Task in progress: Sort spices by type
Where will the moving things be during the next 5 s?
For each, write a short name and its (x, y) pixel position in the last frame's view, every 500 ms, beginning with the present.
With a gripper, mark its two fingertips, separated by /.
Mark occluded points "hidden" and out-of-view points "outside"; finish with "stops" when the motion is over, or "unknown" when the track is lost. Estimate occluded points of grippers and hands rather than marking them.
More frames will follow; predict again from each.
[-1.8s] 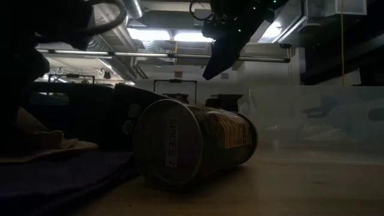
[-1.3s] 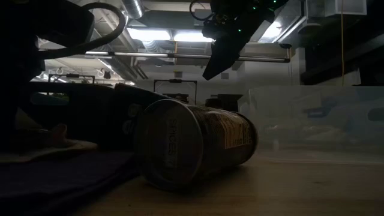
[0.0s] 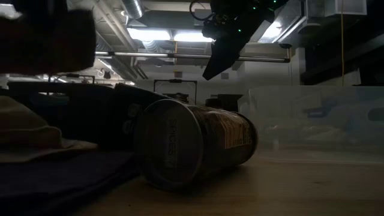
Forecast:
small brown spice packet: (42, 43) (99, 23) (122, 34) (116, 48) (129, 61) (147, 77) (157, 96) (158, 104) hidden hidden hidden
robot's left gripper: (50, 34)/(50, 34) outside (138, 24)/(138, 24) (126, 39)/(126, 39) (136, 42)/(136, 42) (154, 67)/(154, 67) (161, 90)/(161, 90) (161, 98)/(161, 98) (160, 98)/(161, 98) (160, 96)/(163, 96) (154, 89)/(157, 88)

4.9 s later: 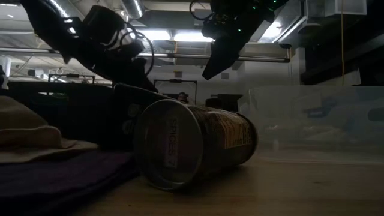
dark green spice box: (146, 121) (146, 121) (146, 121) (146, 121) (146, 121) (146, 121) (146, 121) (146, 121) (146, 122) (153, 102) (159, 49)
robot's left gripper: (155, 92)/(158, 92) (149, 68)/(151, 66) (141, 46)/(142, 42) (139, 42)/(139, 38) (136, 44)/(134, 39) (134, 49)/(133, 44) (134, 49)/(133, 44) (133, 51)/(132, 46) (133, 51)/(132, 46) (133, 48)/(131, 43) (140, 21)/(138, 14)
robot's right gripper: (203, 72)/(206, 75) (203, 72)/(206, 75) (202, 61)/(198, 66) (209, 30)/(197, 42) (197, 22)/(181, 39) (175, 73)/(166, 82) (173, 83)/(165, 92) (173, 96)/(165, 103) (169, 111)/(164, 115) (171, 92)/(169, 96) (173, 33)/(171, 41)

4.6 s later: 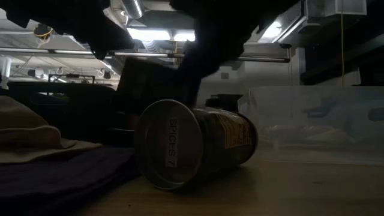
dark green spice box: (155, 92) (160, 38) (160, 44) (158, 39) (160, 45) (156, 36) (151, 27) (147, 30) (127, 40) (101, 51) (56, 65)
robot's left gripper: (134, 45)/(131, 39) (141, 19)/(138, 11) (141, 25)/(136, 11) (141, 36)/(137, 25) (141, 38)/(137, 27) (141, 38)/(137, 28) (142, 38)/(137, 27) (141, 34)/(138, 29) (136, 27)/(133, 21) (91, 50)/(87, 44) (42, 66)/(42, 59)
robot's right gripper: (172, 79)/(170, 84) (173, 28)/(172, 35) (169, 35)/(170, 40) (165, 30)/(167, 36) (167, 35)/(169, 40) (166, 33)/(168, 38) (157, 18)/(160, 25) (157, 18)/(160, 25) (157, 16)/(161, 26) (161, 24)/(166, 35) (164, 28)/(168, 38)

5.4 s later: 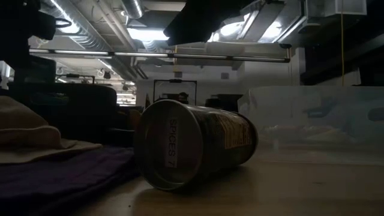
dark green spice box: (35, 77) (35, 91) hidden hidden hidden hidden hidden hidden hidden hidden hidden
robot's left gripper: (26, 73)/(28, 67) (25, 84)/(28, 80) (29, 93)/(35, 92) (25, 100)/(35, 100) (16, 102)/(26, 102) outside/(7, 97) outside/(4, 66) (84, 34)/(85, 17) (118, 26)/(116, 9) (145, 21)/(140, 2) (140, 10)/outside
robot's right gripper: (165, 30)/(168, 39) (165, 31)/(169, 40) (165, 31)/(169, 40) (165, 31)/(169, 40) (165, 31)/(169, 39) (165, 31)/(169, 39) (169, 21)/(167, 35) (178, 20)/(175, 29) (192, 17)/(188, 30) (195, 9)/(194, 16) (171, 69)/(171, 69)

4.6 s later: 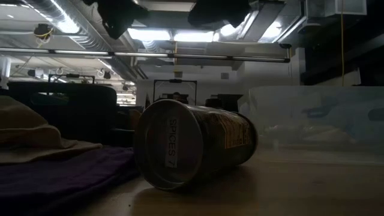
robot's left gripper: (147, 13)/outside (139, 12)/outside (141, 14)/outside (141, 16)/outside (140, 15)/outside (140, 15)/outside (140, 15)/outside (137, 13)/outside (134, 10)/outside (138, 4)/outside outside
robot's right gripper: (191, 14)/(191, 18) (169, 79)/(170, 79) (166, 93)/(167, 93) (167, 113)/(167, 113) (169, 115)/(169, 115) (164, 112)/(164, 112) (169, 122)/(169, 122) (186, 135)/(186, 135) (189, 138)/(189, 138) (180, 110)/(180, 110) (190, 77)/(190, 77)

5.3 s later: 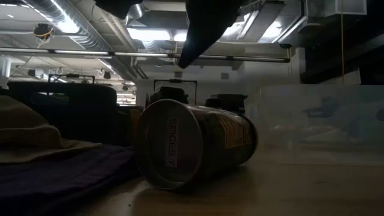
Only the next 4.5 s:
dark spice jar: (169, 118) (169, 118) (169, 118) (169, 118) (169, 118) (169, 118) (169, 118) (169, 118) (169, 118) (170, 85)
robot's left gripper: outside (156, 27)/(139, 23) (174, 49)/(158, 49) (186, 44)/(172, 42) (192, 70)/(176, 70) (179, 83)/(155, 85) (183, 88)/(159, 92) (181, 114)/(156, 121) (175, 118)/(162, 121) (177, 88)/(166, 88)
robot's right gripper: (182, 63)/(182, 63) (199, 67)/(201, 71) (217, 57)/(219, 74) (247, 38)/(252, 56) (261, 14)/(263, 29) (265, 17)/(266, 30) stops

